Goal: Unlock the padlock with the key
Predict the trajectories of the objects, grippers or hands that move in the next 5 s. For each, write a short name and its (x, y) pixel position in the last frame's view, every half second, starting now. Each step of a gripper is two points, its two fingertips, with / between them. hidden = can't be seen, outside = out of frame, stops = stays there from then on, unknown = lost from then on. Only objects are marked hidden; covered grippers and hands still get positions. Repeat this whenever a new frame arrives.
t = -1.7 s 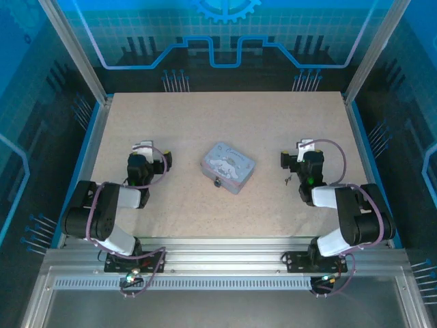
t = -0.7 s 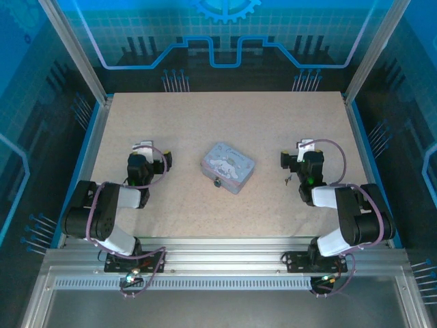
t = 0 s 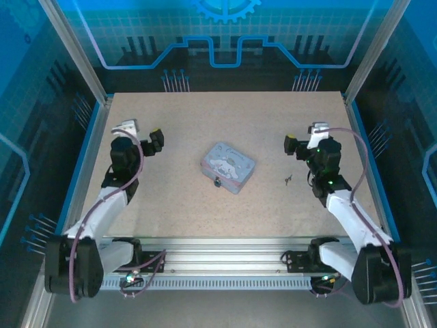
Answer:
blue cartoon tin box: (228, 168) (228, 168) (228, 168) (229, 169) (238, 176) (241, 178) (239, 174) (236, 169) (233, 162) stops
small metal padlock: (217, 182) (217, 182) (217, 182) (218, 182) (233, 194) (236, 195) (236, 192) (235, 187) (233, 180) stops
robot's left gripper: (132, 134)/(156, 130) (155, 153)/(171, 144) (185, 159)/(201, 151) (204, 156)/(219, 151) (214, 171)/(227, 167) (215, 179)/(225, 176) (217, 178)/(224, 176) (213, 175)/(219, 173) (210, 169)/(218, 166) (205, 166)/(218, 162) (198, 175)/(213, 171)
robot's right gripper: (291, 135)/(316, 135) (287, 147)/(305, 154) (266, 181)/(283, 187) (265, 189)/(282, 195) (262, 190)/(278, 197) (260, 188)/(272, 193) (256, 181)/(264, 185) (250, 169)/(258, 172) (247, 161)/(255, 164) (247, 160)/(259, 164) (263, 160)/(277, 163)

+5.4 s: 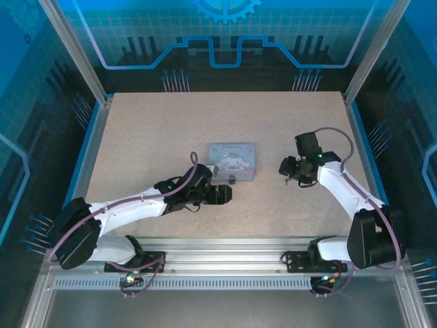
small silver keys: (288, 180) (288, 180) (288, 180) (288, 180) (287, 180) (280, 175) (268, 167) (256, 159) (251, 158) stops
robot's left gripper: (214, 193)/(229, 193) (221, 192)/(237, 193) (220, 192)/(237, 194) (219, 193)/(235, 195) (216, 195)/(232, 197) (214, 189)/(230, 189) (216, 174)/(230, 174) (227, 159)/(236, 161) (240, 157)/(246, 162) (247, 157)/(251, 162) (250, 159)/(253, 162)
robot's right gripper: (284, 170)/(296, 175) (285, 177)/(295, 181) (286, 175)/(293, 179) (286, 177)/(291, 179) (287, 175)/(287, 175) (289, 168)/(289, 168) (279, 148)/(280, 148) (257, 154)/(258, 154) (254, 156)/(254, 156) (251, 154)/(251, 154) (250, 156)/(250, 156)

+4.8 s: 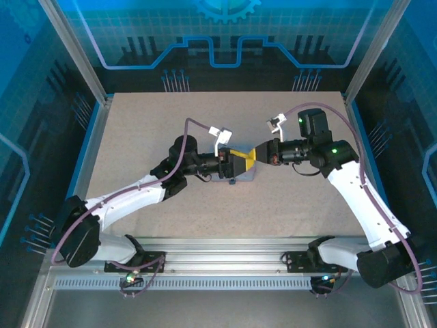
small silver keys: (249, 159) (249, 159) (250, 160) (252, 161) (251, 162) (251, 163) (250, 165) (247, 168) (247, 173) (250, 176) (251, 175)
robot's left gripper: (249, 158)/(253, 162) (250, 161)/(251, 162) (250, 161)/(252, 164) (252, 164)/(253, 165) (250, 165)/(250, 165) (248, 166)/(249, 168) (248, 167)/(248, 167) (245, 166)/(245, 166) (243, 175)/(243, 175) (247, 176)/(247, 176) (248, 175)/(248, 175)
robot's right gripper: (250, 156)/(250, 156) (250, 155)/(250, 156) (250, 156)/(250, 156) (251, 156)/(251, 156) (252, 157)/(252, 157) (252, 158)/(253, 158) (252, 158)/(253, 158) (256, 164)/(260, 164) (257, 167)/(261, 166) (254, 168)/(256, 167) (251, 171)/(252, 170)

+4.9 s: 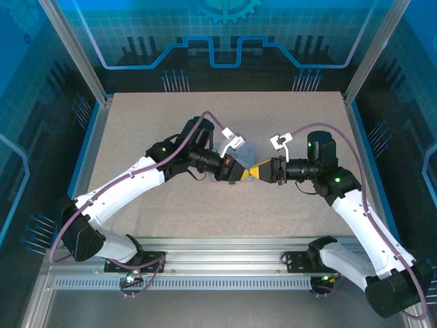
small silver keys: (251, 175) (251, 175) (253, 172) (257, 163) (253, 152) (249, 147) (248, 146) (247, 148) (247, 150) (242, 150) (241, 151)
robot's left gripper: (248, 175)/(248, 175) (248, 176)/(248, 176) (238, 164)/(242, 167) (228, 160)/(238, 160) (223, 149)/(232, 140) (239, 145)/(243, 133) (248, 146)/(250, 136) (249, 142)/(250, 137) (250, 140)/(250, 140) (242, 141)/(242, 141) (235, 142)/(235, 142)
robot's right gripper: (251, 171)/(252, 169) (252, 171)/(252, 171) (254, 170)/(254, 170) (260, 160)/(261, 160) (259, 142)/(260, 141) (248, 148)/(249, 148) (250, 146)/(251, 145) (249, 149)/(249, 148) (247, 152)/(248, 151) (252, 159)/(261, 149) (262, 151)/(274, 149)

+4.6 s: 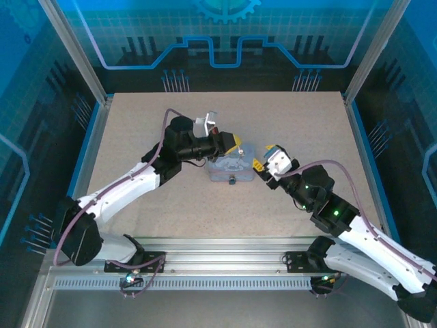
small silver keys: (240, 150) (242, 152) (243, 154) (244, 155) (245, 154) (246, 154) (246, 156) (245, 161) (244, 164) (244, 164) (245, 160)
robot's left gripper: (240, 141)/(240, 141) (236, 143)/(236, 143) (242, 146)/(242, 146) (244, 146)/(244, 146) (244, 145)/(244, 145) (241, 146)/(245, 145) (230, 147)/(235, 145) (239, 155)/(243, 153) (243, 159)/(244, 159) (243, 159)/(243, 159) (243, 154)/(243, 154)
robot's right gripper: (256, 158)/(267, 148) (258, 154)/(267, 153) (253, 150)/(256, 152) (249, 152)/(251, 153) (245, 155)/(246, 155) (247, 156)/(247, 156) (251, 156)/(251, 156) (248, 163)/(248, 163) (247, 164)/(247, 164) (248, 161)/(249, 161) (251, 160)/(254, 160)

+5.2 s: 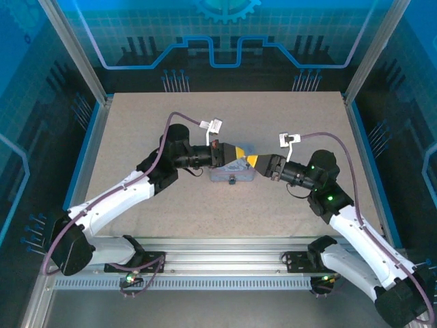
small silver keys: (246, 159) (245, 158) (246, 157) (258, 162) (272, 159) hidden hidden hidden hidden hidden hidden
robot's left gripper: (243, 153)/(243, 153) (244, 152)/(244, 152) (243, 152)/(245, 151) (219, 163)/(230, 160) (198, 168)/(215, 162) (202, 156)/(219, 149) (209, 152)/(225, 145) (211, 151)/(227, 144) (199, 156)/(217, 152) (217, 184)/(236, 187) (225, 180)/(244, 184)
robot's right gripper: (249, 158)/(251, 157) (248, 156)/(248, 156) (249, 157)/(249, 157) (262, 163)/(262, 162) (276, 160)/(276, 160) (279, 159)/(279, 159) (263, 165)/(264, 165) (259, 169)/(260, 169) (269, 163)/(270, 163) (268, 157)/(269, 157) (267, 157)/(267, 156)

